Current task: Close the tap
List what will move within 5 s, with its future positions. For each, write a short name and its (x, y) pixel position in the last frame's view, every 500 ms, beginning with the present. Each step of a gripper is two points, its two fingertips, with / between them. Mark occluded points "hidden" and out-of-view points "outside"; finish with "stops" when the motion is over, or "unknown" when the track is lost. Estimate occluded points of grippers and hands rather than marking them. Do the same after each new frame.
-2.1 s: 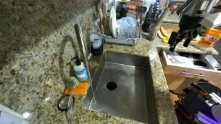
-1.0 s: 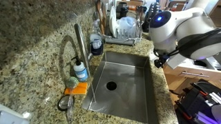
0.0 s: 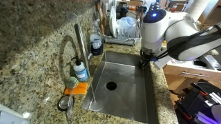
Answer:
gripper: (153, 60)/(143, 68) (150, 62)/(145, 73) (155, 59)/(153, 71) (146, 46)/(145, 58) (142, 46)/(140, 59) (129, 53)/(133, 64) (133, 41)/(139, 51) (125, 45)/(130, 54) (114, 46)/(120, 54) (113, 45)/(118, 53) (90, 39)/(97, 51)

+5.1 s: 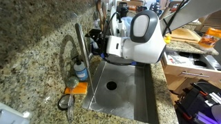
gripper: (87, 37)/(93, 50) (88, 39)/(94, 52) (85, 31)/(90, 47) (95, 34)/(100, 48) (93, 35)/(99, 47) (93, 36)/(99, 48) (103, 37)/(107, 48) (102, 37)/(107, 48) (94, 38)/(99, 48) (91, 38)/(97, 48) (89, 39)/(94, 50)

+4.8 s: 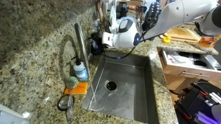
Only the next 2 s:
gripper: (89, 39)/(94, 49) (85, 37)/(91, 48) (82, 35)/(87, 46) (83, 33)/(87, 45) (79, 31)/(82, 45)

